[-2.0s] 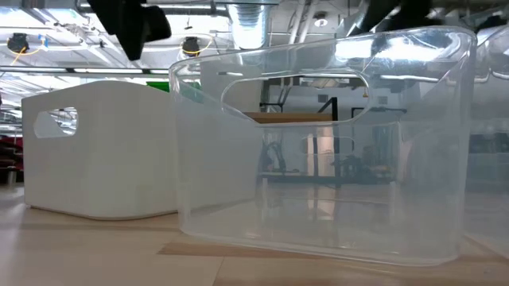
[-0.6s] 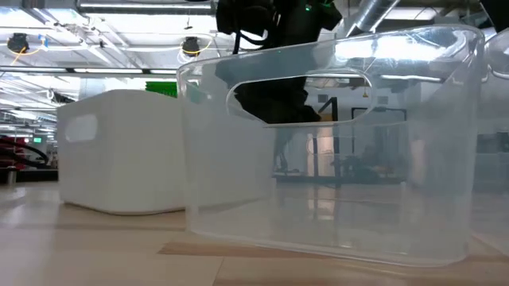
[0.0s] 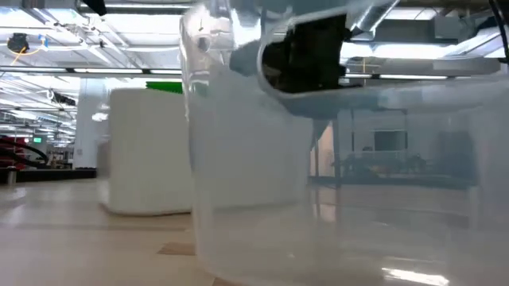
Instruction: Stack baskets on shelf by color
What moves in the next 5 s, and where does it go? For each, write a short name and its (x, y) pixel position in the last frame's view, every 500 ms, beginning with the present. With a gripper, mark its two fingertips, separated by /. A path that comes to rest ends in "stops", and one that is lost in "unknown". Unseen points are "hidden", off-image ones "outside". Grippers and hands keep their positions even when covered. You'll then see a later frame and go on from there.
white plastic basket: (203, 151) (211, 149) (212, 152) (210, 153) (183, 153) (153, 153) (150, 155) (150, 155) (151, 155) (179, 153) (169, 150)
robot's left gripper: (104, 15)/(98, 0) (132, 3)/outside (109, 57)/(69, 41) (137, 115)/(98, 114) (84, 150)/(81, 150) (74, 122)/(74, 122) (91, 95)/(65, 97) (171, 49)/(143, 34) (194, 136)/(177, 140) (170, 153)/(163, 153) (117, 130)/(117, 130)
robot's right gripper: (296, 150)/(302, 152) (287, 114)/(302, 119) (279, 108)/(307, 118) (292, 79)/(317, 91) (297, 41)/(317, 56) (295, 47)/(312, 59) (297, 47)/(313, 59) (307, 47)/(322, 59) (365, 61)/(380, 66) (438, 30)/(453, 37) outside

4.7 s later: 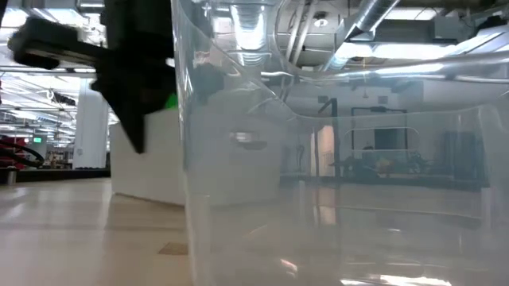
white plastic basket: (197, 151) (150, 149) (102, 148) (64, 146) (64, 146) (64, 146) (64, 146) (74, 146) (87, 145) (95, 79) (213, 45)
robot's left gripper: (140, 154)/(139, 154) (93, 115)/(93, 115) outside (34, 13)/outside outside (54, 34)/outside (37, 116)/outside (60, 130)/(6, 123) (44, 135)/(42, 135) outside outside
robot's right gripper: outside/(492, 8) outside outside outside outside outside outside outside outside outside outside

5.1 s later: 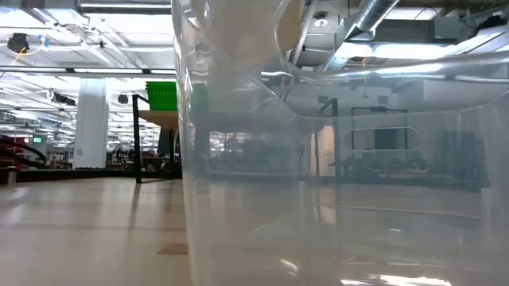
white plastic basket: (237, 38) (235, 50) (234, 60) (234, 63) (233, 73) (233, 71) (232, 69) (233, 65) (234, 61) (232, 57) (229, 49)
robot's left gripper: outside outside outside (244, 30)/(244, 30) (238, 56)/(238, 56) (229, 54)/(229, 54) (228, 51)/(228, 51) (223, 47)/(223, 47) (216, 48)/(216, 48) (219, 40)/(219, 40) (219, 31)/(219, 31)
robot's right gripper: outside outside outside outside outside outside outside/(392, 6) (388, 1)/(392, 7) (385, 0)/(389, 7) (383, 8)/(388, 13) (381, 11)/(385, 17)

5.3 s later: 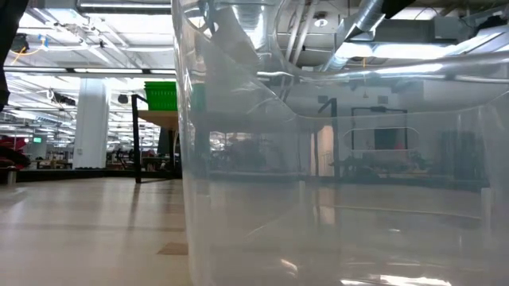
white plastic basket: (227, 48) (227, 49) (231, 59) (230, 55) (230, 58) (234, 63) (233, 64) (233, 64) (231, 64) (229, 66) (229, 68)
robot's left gripper: (212, 34)/(212, 34) (214, 41)/(214, 41) (215, 52)/(215, 52) (220, 42)/(220, 42) (221, 47)/(221, 47) (217, 55)/(217, 55) (217, 49)/(215, 51) (220, 40)/(217, 44) (220, 40)/(217, 44) (229, 33)/(225, 38) (231, 40)/(228, 43)
robot's right gripper: (381, 14)/(385, 19) (381, 14)/(385, 20) (380, 13)/(384, 19) (380, 13)/(384, 19) (376, 11)/(380, 17) (376, 10)/(380, 17) (372, 10)/(377, 16) (310, 22)/(316, 27) (272, 71)/(278, 75) (262, 77)/(268, 81) (263, 77)/(268, 81)

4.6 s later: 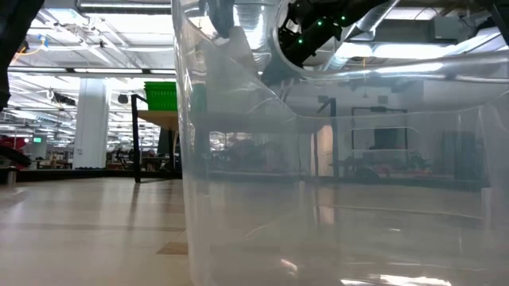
white plastic basket: (229, 66) (228, 69) (227, 71) (225, 75) (225, 75) (224, 77) (224, 77) (222, 84) stops
robot's left gripper: (230, 34)/(226, 38) (232, 38)/(228, 42) (231, 37)/(226, 42) (228, 30)/(224, 36) (218, 17)/(222, 21) (215, 28)/(222, 28) (207, 31)/(216, 31) (218, 27)/(227, 26) outside (246, 13)/outside (317, 24)/(315, 16)
robot's right gripper: (262, 77)/(268, 81) (262, 77)/(268, 81) (262, 64)/(267, 69) (258, 73)/(263, 78) (258, 66)/(263, 71) (256, 75)/(261, 80) (261, 61)/(265, 66) (259, 78)/(263, 82) (321, 14)/(323, 25) outside outside

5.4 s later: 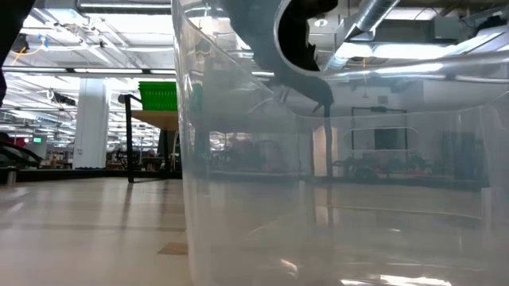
clear plastic basket: (347, 145) (347, 145) (332, 141) (322, 84) (311, 26) (299, 38) (287, 67) (287, 77) (288, 86) (288, 92) (288, 92)
robot's left gripper: (331, 103)/(328, 99) (336, 101)/(331, 92) (326, 143)/(324, 141) (296, 115)/(296, 115) (293, 31)/(293, 31) (273, 28)/(273, 28) (263, 56)/(263, 56) (264, 72)/(264, 72) (264, 66)/(264, 68) (249, 5)/(253, 4) (229, 11)/(233, 9)
robot's right gripper: outside outside outside outside outside (464, 16)/(469, 27) (417, 22)/(429, 34) (402, 31)/(415, 41) (396, 38)/(408, 47) (330, 50)/(341, 53) (321, 94)/(331, 95)

